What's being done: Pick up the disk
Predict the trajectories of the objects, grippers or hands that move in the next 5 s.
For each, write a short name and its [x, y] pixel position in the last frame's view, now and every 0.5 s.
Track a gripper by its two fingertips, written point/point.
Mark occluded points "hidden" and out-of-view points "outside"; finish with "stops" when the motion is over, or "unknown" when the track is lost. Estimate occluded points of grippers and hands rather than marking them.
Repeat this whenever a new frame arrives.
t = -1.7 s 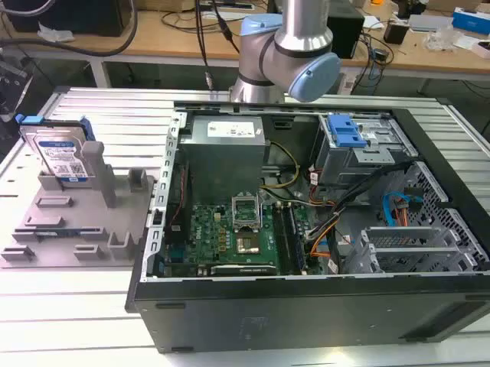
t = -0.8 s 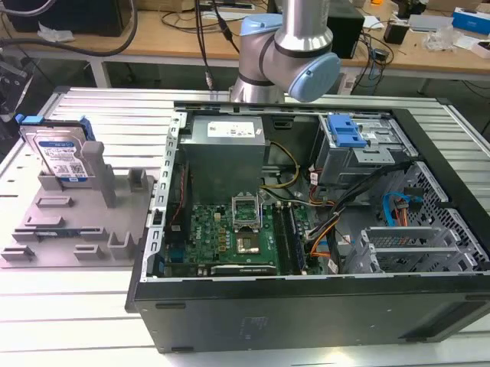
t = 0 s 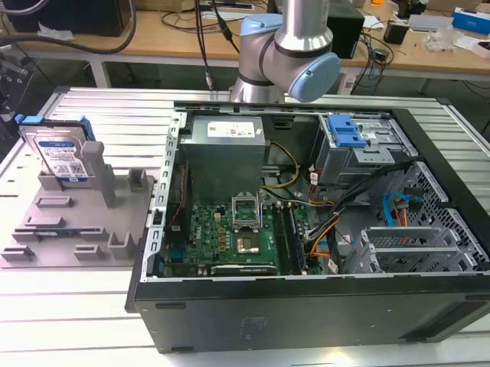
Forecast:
black two-finger gripper: [11, 137]/[0, 138] [13, 137]/[0, 136] [15, 138]/[0, 134] [18, 139]/[0, 133] [21, 140]/[0, 131] [22, 140]/[1, 129] [22, 140]/[3, 127] [22, 140]/[4, 126] [22, 141]/[6, 124] [20, 140]/[8, 122] [18, 140]/[9, 120]

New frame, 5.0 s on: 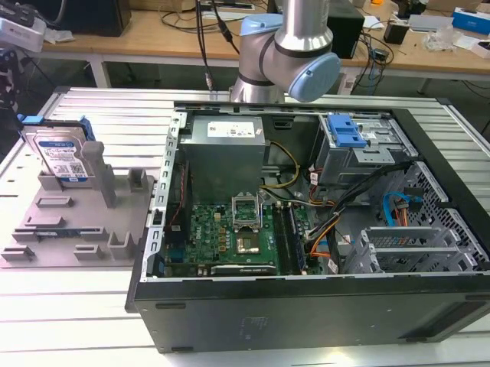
black two-finger gripper: [18, 140]/[9, 120] [16, 139]/[10, 119] [15, 137]/[13, 116] [16, 131]/[18, 111] [17, 126]/[23, 106] [19, 120]/[29, 101] [19, 119]/[31, 100] [19, 120]/[31, 101] [19, 121]/[31, 102] [20, 123]/[32, 104] [23, 126]/[34, 107]

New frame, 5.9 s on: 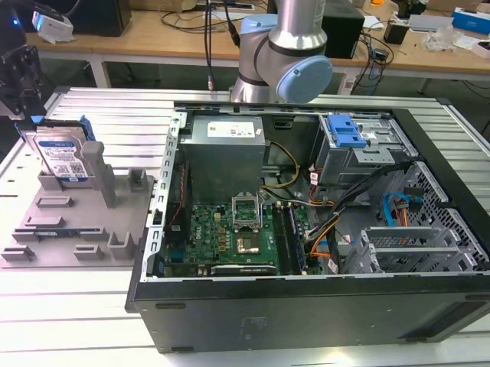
black two-finger gripper: [28, 130]/[38, 111] [29, 133]/[40, 114] [30, 136]/[41, 117] [31, 138]/[42, 119] [32, 139]/[43, 120] [33, 141]/[44, 122] [34, 143]/[45, 124] [34, 144]/[45, 125] [35, 145]/[46, 126] [37, 146]/[45, 128] [38, 145]/[44, 131]

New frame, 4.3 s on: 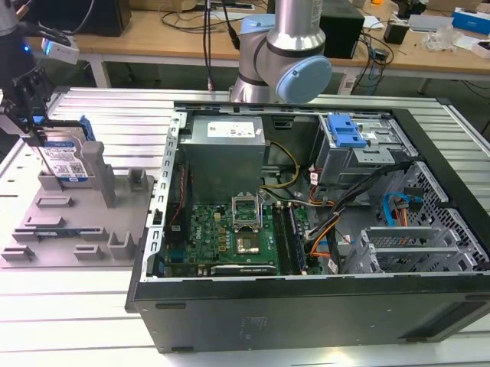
hard disk in blue caddy: [63, 154] [63, 154] [63, 154] [63, 154] [63, 154] [63, 154] [62, 153] [60, 149] [55, 138] [47, 119] [40, 103]
black two-finger gripper: [36, 146]/[46, 127] [38, 146]/[45, 130] [39, 145]/[44, 132] [39, 145]/[44, 132] [39, 145]/[44, 132] [39, 145]/[44, 132] [38, 144]/[43, 131] [36, 140]/[40, 127] [29, 128]/[34, 115] [18, 106]/[23, 93] [9, 88]/[14, 75]

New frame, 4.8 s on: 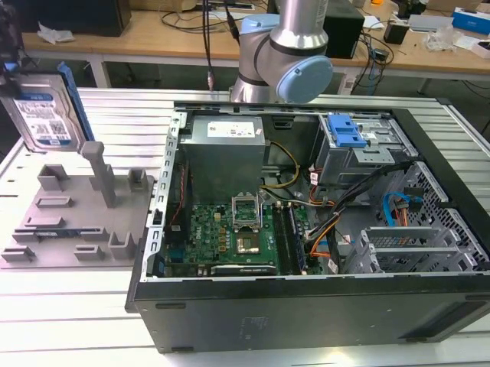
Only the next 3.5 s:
hard disk in blue caddy: [44, 111] [35, 91] [28, 73] [21, 56] [15, 43] stops
black two-finger gripper: [13, 97]/[18, 84] [4, 75]/[7, 62] outside outside outside outside outside outside

